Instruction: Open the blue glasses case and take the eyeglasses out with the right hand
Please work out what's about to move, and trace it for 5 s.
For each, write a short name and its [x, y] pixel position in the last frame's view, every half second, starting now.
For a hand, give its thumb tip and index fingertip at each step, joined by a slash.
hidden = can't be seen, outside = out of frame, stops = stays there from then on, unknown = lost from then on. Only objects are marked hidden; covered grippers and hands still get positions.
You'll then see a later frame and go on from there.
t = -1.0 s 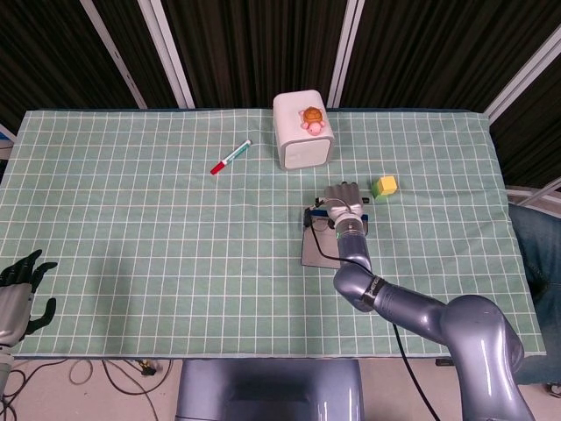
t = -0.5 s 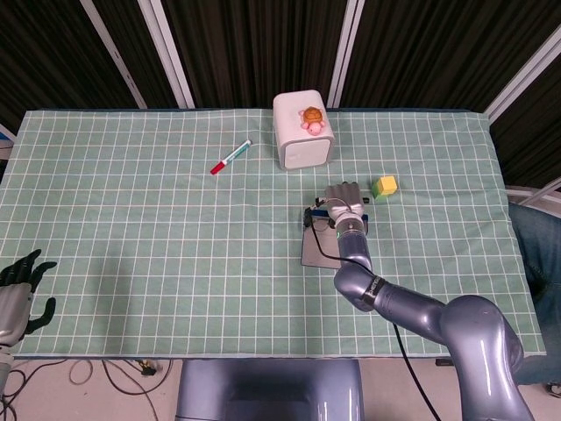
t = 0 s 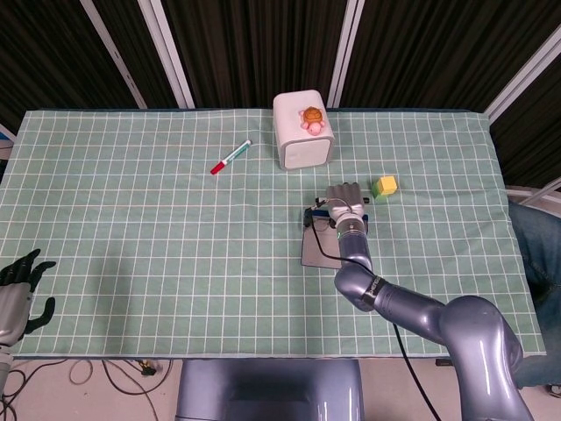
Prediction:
blue glasses case with grey lining: [335, 237] [335, 237] [327, 237] [320, 232] [312, 231] [306, 236] [302, 238] [297, 233] [295, 221] [304, 204] [352, 199]
thin-framed eyeglasses: [334, 223] [334, 223] [330, 223] [323, 217] [313, 219] [305, 228] [300, 249] [297, 262] stops
right robot hand: [332, 213]/[330, 189] [332, 213]/[330, 189] [329, 212]/[326, 189] [321, 206]/[316, 185] [310, 207]/[303, 187] [302, 213]/[292, 193] [296, 216]/[285, 196] [291, 211]/[280, 191] [291, 199]/[280, 179] [303, 182]/[293, 160] [352, 175]/[343, 154]

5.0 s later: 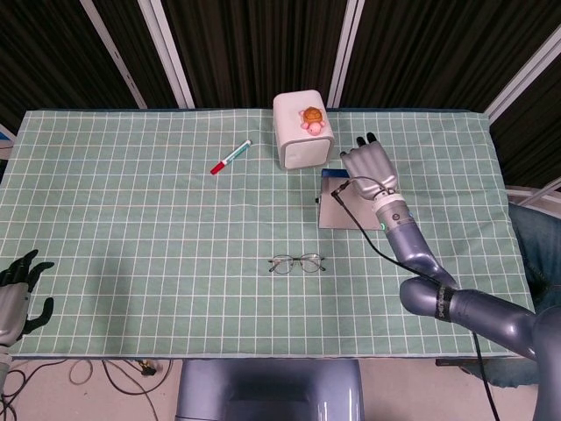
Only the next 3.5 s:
blue glasses case with grey lining: [352, 199] [387, 208] [399, 222] stops
yellow cube: hidden hidden [387, 185] [406, 173] [415, 171] stops
left robot hand: [50, 298]/[53, 264] [48, 299]/[52, 265] [47, 299]/[52, 265] [47, 299]/[51, 265] [47, 297]/[50, 263] [52, 294]/[56, 258] [56, 292]/[62, 254] [60, 292]/[67, 254]
right robot hand: [352, 175]/[343, 154] [387, 185]/[378, 165] [401, 199]/[394, 180] [402, 199]/[395, 182] [415, 196]/[411, 160] [441, 239]/[441, 197] [461, 281]/[462, 236] [467, 305]/[466, 261]

